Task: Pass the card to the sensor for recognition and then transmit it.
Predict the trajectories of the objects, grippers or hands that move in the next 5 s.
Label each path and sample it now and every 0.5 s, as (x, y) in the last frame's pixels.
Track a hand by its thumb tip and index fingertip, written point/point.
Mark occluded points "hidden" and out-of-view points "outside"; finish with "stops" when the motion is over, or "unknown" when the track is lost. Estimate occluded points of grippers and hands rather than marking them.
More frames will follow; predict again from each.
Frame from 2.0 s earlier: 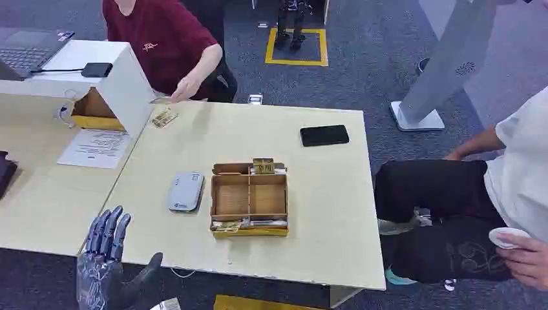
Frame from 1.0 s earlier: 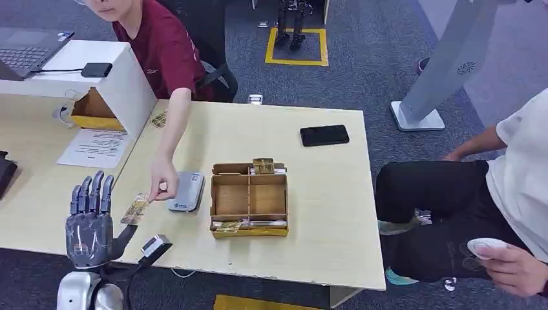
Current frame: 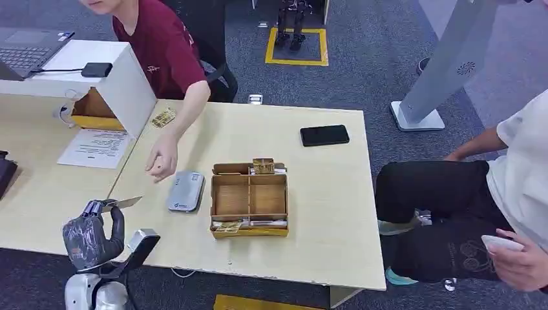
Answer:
gold patterned card: (122, 204) (157, 203) (167, 197) (161, 188) (164, 192) (169, 194) (172, 194) (173, 190) stops
white oval remote: (503, 245) (500, 235) (487, 233) (466, 235) (452, 230) (444, 230) (453, 223) (448, 218) (442, 219) (435, 221) (429, 223)
left robot hand: (116, 208)/(113, 202) (152, 208)/(144, 201) (162, 203)/(152, 196) (156, 195)/(146, 188) (158, 197)/(147, 190) (163, 199)/(152, 191) (167, 198)/(156, 191) (169, 195)/(158, 188) stops
right hand of person in red: (146, 169)/(151, 174) (154, 124)/(159, 134) (158, 106)/(162, 118) (159, 106)/(162, 118) (159, 106)/(162, 118) (159, 106)/(161, 118) (158, 108)/(162, 118) (158, 108)/(161, 119) (162, 125)/(169, 134) (167, 145)/(180, 154) (172, 166)/(190, 173)
left hand of person in red: outside outside outside outside (23, 23)/(10, 16) (102, 40)/(93, 39) (100, 37)/(91, 38) (92, 35)/(90, 39) outside outside outside
right hand of person in white: (497, 231)/(488, 247) (499, 224)/(481, 236) (487, 222)/(466, 234) (465, 224)/(447, 238) (451, 222)/(434, 236) (443, 222)/(426, 235) (453, 213)/(434, 225) (448, 209)/(429, 221) (441, 210)/(423, 223) (434, 213)/(418, 225) (427, 215)/(412, 228)

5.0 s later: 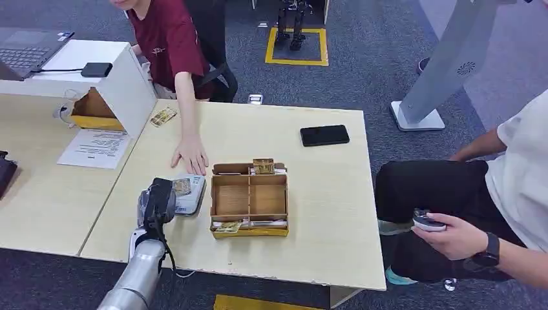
gold patterned card: (175, 188) (170, 190) (165, 191) (163, 193) (164, 195) (162, 188) (156, 167) (151, 147) (151, 130) (161, 119) (168, 114)
white oval remote: (429, 223) (426, 226) (423, 229) (426, 228) (437, 221) (441, 213) (434, 203) (427, 194) (448, 187) (485, 186) hidden
left robot hand: (170, 193)/(159, 186) (167, 195)/(157, 187) (163, 198)/(154, 189) (161, 200)/(153, 191) (162, 202)/(154, 193) (161, 195)/(152, 187) (156, 176)/(147, 168) (152, 157)/(141, 148) (153, 144)/(141, 133) (180, 159)/(160, 132) (216, 202)/(196, 157)
right hand of person in red: (172, 166)/(190, 173) (173, 166)/(190, 173) (173, 166)/(191, 173) (174, 166)/(191, 173) (174, 166)/(191, 173) (171, 161)/(186, 167) (165, 147)/(175, 153) (159, 133)/(164, 138) (159, 120)/(161, 125) (170, 112)/(172, 117) (172, 112)/(174, 119)
right hand of person in white: (427, 215)/(412, 228) (424, 218)/(409, 231) (420, 220)/(407, 234) (423, 219)/(409, 232) (437, 211)/(419, 224) (442, 203)/(422, 215) (433, 194)/(415, 204) (425, 184)/(408, 194) (447, 178)/(427, 185) (489, 177)/(463, 181) outside

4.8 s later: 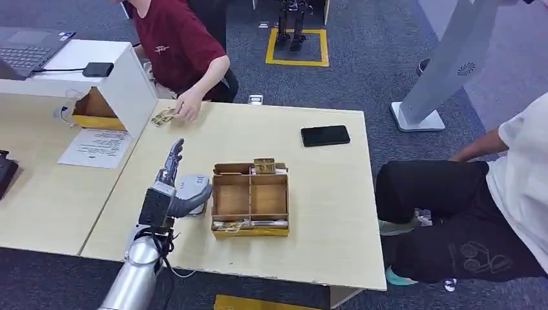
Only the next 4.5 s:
gold patterned card: (169, 114) (167, 114) (164, 114) (160, 115) stops
gold patterned card: (228, 227) (228, 227) (228, 227) (228, 227) (228, 227) (228, 227) (228, 226) (233, 219) (220, 189) (209, 167)
white oval remote: hidden hidden (517, 188) (510, 190) (508, 190) (508, 190) (509, 190) hidden hidden (499, 194)
left robot hand: (211, 187)/(182, 140) (224, 225)/(216, 182) (234, 255)/(243, 216) (232, 246)/(237, 205) (231, 240)/(232, 196) (233, 243)/(233, 198) (228, 231)/(229, 216) (228, 215)/(230, 209) (211, 180)/(217, 175) (199, 155)/(207, 152)
right hand of person in red: (176, 111)/(178, 117) (167, 114)/(169, 121) (159, 115)/(160, 124) (155, 113)/(155, 122) (151, 113)/(153, 121) (148, 110)/(152, 122) (147, 112)/(155, 121) (145, 106)/(154, 121) (159, 100)/(165, 116) (170, 96)/(175, 111)
right hand of person in white: outside outside (504, 181)/(506, 198) (497, 185)/(500, 202) (493, 187)/(496, 203) (491, 188)/(494, 202) (491, 189)/(495, 202) outside outside (485, 196)/(485, 210)

